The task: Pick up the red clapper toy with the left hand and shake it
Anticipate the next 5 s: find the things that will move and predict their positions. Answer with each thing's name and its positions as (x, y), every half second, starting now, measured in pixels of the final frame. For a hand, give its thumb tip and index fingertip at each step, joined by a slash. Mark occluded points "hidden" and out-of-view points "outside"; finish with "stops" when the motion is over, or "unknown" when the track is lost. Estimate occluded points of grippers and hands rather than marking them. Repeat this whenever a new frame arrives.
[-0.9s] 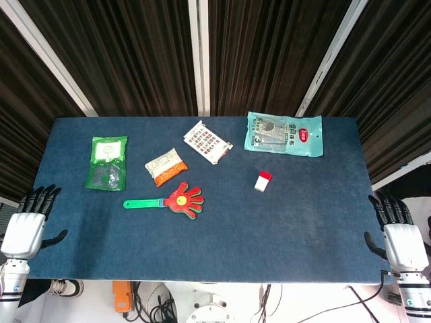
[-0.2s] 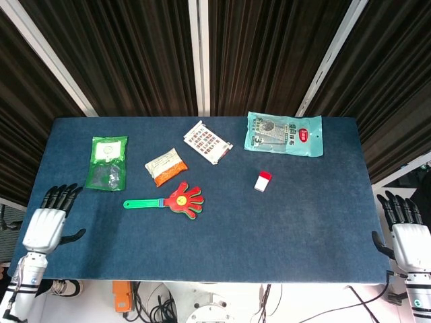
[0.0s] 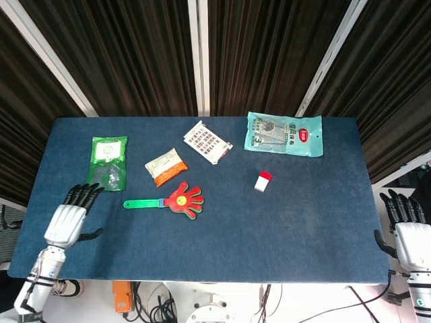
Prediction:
red hand-shaped clapper toy with green handle: (168, 201) (168, 201) (168, 201) (168, 201) (167, 203) (162, 189) (156, 191) (153, 190) (148, 181) (147, 184) (153, 192)
left robot hand: (102, 229)/(104, 188) (148, 223)/(154, 187) (158, 216)/(165, 189) (162, 211)/(166, 196) (160, 211)/(163, 199) (152, 200)/(156, 188) (147, 201)/(151, 190) (146, 201)/(147, 190) (147, 194)/(143, 184) (148, 195)/(145, 185) (145, 198)/(147, 189)
right robot hand: (376, 230)/(380, 193) (378, 229)/(383, 192) (384, 228)/(390, 191) (385, 227)/(392, 190) (386, 228)/(393, 191) (384, 228)/(391, 192) stops

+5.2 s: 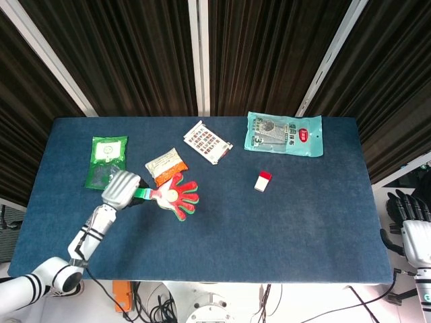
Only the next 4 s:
red hand-shaped clapper toy with green handle: (156, 195) (134, 166) (139, 180) (149, 192) (146, 177) (155, 194) (168, 213) (174, 209) (174, 209)
left robot hand: (143, 199)/(147, 190) (141, 177)/(132, 172) (139, 186)/(135, 180) (143, 197)/(142, 188) (151, 190)/(144, 182) (152, 201)/(149, 192) (152, 213)/(156, 203) (155, 213)/(161, 194) (147, 219)/(159, 177)

